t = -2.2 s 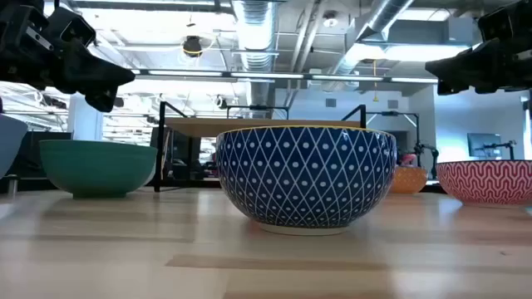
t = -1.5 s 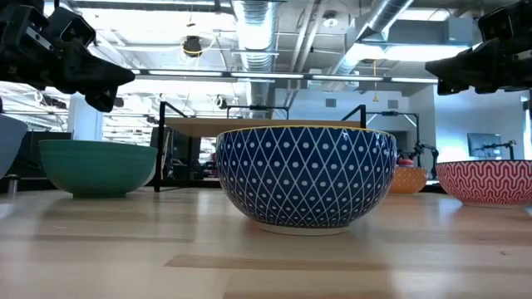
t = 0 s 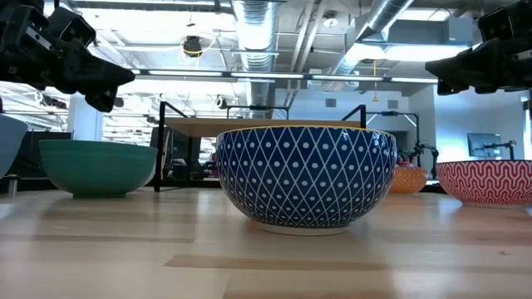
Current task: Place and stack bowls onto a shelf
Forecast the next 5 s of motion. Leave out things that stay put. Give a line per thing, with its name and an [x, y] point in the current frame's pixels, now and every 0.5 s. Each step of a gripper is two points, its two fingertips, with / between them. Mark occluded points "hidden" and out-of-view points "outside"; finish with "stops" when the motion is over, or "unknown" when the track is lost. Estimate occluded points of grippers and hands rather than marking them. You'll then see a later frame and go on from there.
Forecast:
robot's left gripper: [129, 79]/[129, 79] [129, 79]/[129, 79] [134, 80]/[134, 80] [140, 88]/[139, 80] [154, 80]/[155, 66] [151, 56]/[153, 43] [143, 66]/[143, 52] [140, 92]/[145, 82] [121, 99]/[131, 88] [113, 115]/[122, 106] [86, 125]/[94, 120]
robot's right gripper: [429, 67]/[427, 68] [429, 67]/[427, 68] [419, 73]/[418, 74] [408, 73]/[408, 75] [408, 57]/[407, 62] [387, 79]/[389, 84] [385, 81]/[388, 85] [389, 76]/[392, 80] [384, 91]/[393, 99] [378, 103]/[389, 111] [362, 109]/[374, 117]

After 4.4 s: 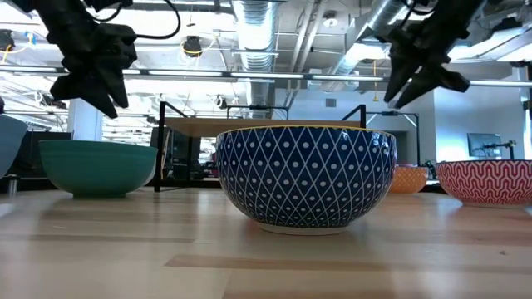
green bowl: [98, 168] [98, 168] [98, 168] [92, 167] [91, 158] [127, 108] [192, 55] [207, 90] [215, 104] stops
robot's left gripper: [115, 116]/[124, 107] [94, 123]/[102, 117] [62, 146]/[69, 141] [62, 166]/[70, 165] [72, 163]/[72, 163] [115, 91]/[115, 91] [184, 55]/[184, 55] [198, 92]/[198, 92] [202, 108]/[202, 108] [197, 89]/[203, 87] [158, 71]/[165, 68]
robot's right gripper: [384, 102]/[395, 109] [364, 108]/[376, 116] [356, 104]/[367, 112] [356, 105]/[367, 113] [356, 105]/[365, 112] [338, 78]/[344, 86] [336, 67]/[342, 74] [336, 69]/[343, 76] [338, 78]/[345, 84] [339, 80]/[345, 86] [338, 75]/[345, 82]

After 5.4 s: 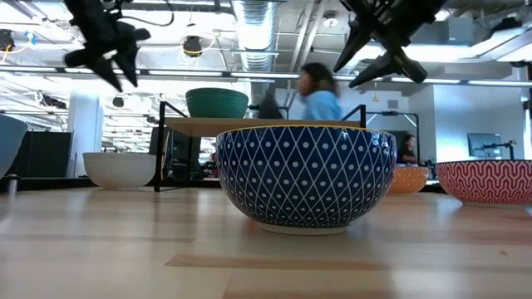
white bowl: [120, 170] [120, 170] [120, 170] [120, 170] [121, 170] [120, 167] [119, 119] [137, 73] [167, 46] [192, 23] [211, 22]
robot's left gripper: [121, 92]/[134, 88] [100, 128]/[117, 129] [98, 138]/[117, 139] [78, 164]/[97, 165] [86, 168]/[93, 169] [95, 162]/[96, 162] [92, 127]/[92, 127] [109, 40]/[109, 40] [155, 30]/[155, 30] [184, 15]/[184, 15] [200, 13]/[200, 13]
robot's right gripper: [335, 71]/[350, 87] [336, 68]/[350, 84] [340, 77]/[355, 91] [340, 85]/[354, 97] [339, 87]/[354, 99] [342, 91]/[352, 98] [312, 44]/[319, 57] outside/[275, 3] outside outside/[233, 4] [237, 16]/[242, 21]

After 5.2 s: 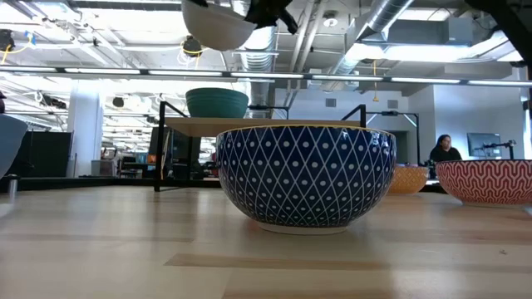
white bowl: [218, 26] [228, 15] [232, 14] [224, 71] [221, 90] [219, 92] [216, 93] [214, 93] stops
robot's left gripper: [204, 10]/[206, 10] outside outside [176, 12]/[183, 8] [178, 20]/[184, 18] [174, 24]/[181, 23] [167, 31]/[174, 29] [163, 29]/[171, 26] [150, 48]/[158, 42] [144, 39]/[149, 27] [130, 48]/[132, 30]
robot's right gripper: [243, 26]/[244, 27] [250, 30]/[250, 30] [252, 34]/[252, 34] [245, 82]/[245, 82] [243, 99]/[244, 100] [239, 85]/[244, 89] [233, 87]/[244, 95] [241, 80]/[251, 87] [236, 76]/[247, 83] [235, 32]/[247, 40] outside

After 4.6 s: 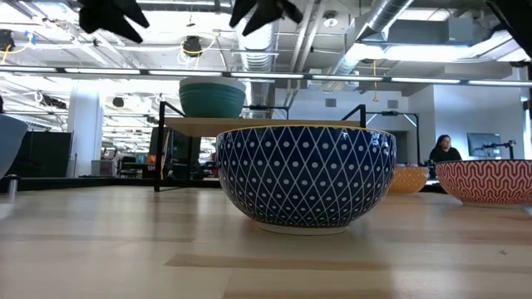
gray-blue bowl: [2, 148] [2, 148] [2, 148] [2, 148] [2, 148] [3, 143] [3, 138] [30, 97] [138, 35] [201, 41] [207, 59]
robot's left gripper: [143, 41]/[148, 28] [127, 45]/[129, 25] [112, 38]/[105, 18] [90, 71]/[77, 51] [37, 128]/[20, 111] outside outside [6, 123]/[6, 123] [151, 55]/[151, 55] [198, 54]/[198, 54] [210, 60]/[210, 60]
robot's right gripper: [236, 25]/[247, 34] outside outside/[225, 6] [318, 21]/[329, 39] [349, 62]/[359, 78] [348, 68]/[358, 85] [345, 62]/[354, 79] [341, 63]/[349, 80] [331, 38]/[337, 55] [326, 43]/[332, 59] [322, 44]/[328, 59]

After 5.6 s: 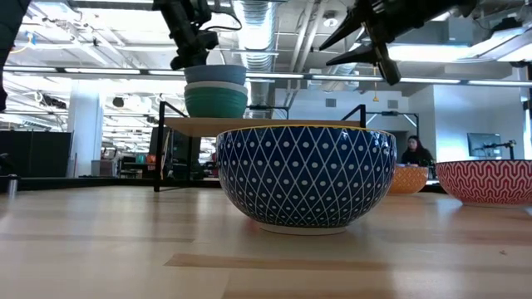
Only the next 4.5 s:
robot's left gripper: [206, 83]/[206, 83] [207, 87]/[210, 84] [208, 89]/[213, 87] [208, 81]/[212, 79] [223, 36]/[225, 30] [216, 5]/outside [184, 31]/[185, 18] [155, 74]/[159, 66] [207, 104]/[215, 94] [232, 157]/[244, 150]
robot's right gripper: [320, 49]/[327, 63] [323, 47]/[330, 61] [324, 47]/[331, 61] [325, 46]/[331, 60] [322, 26]/[328, 43] [331, 4]/[334, 26] [324, 113]/[336, 127] [336, 126]/[352, 134] [333, 137]/[355, 148] [342, 119]/[363, 133]

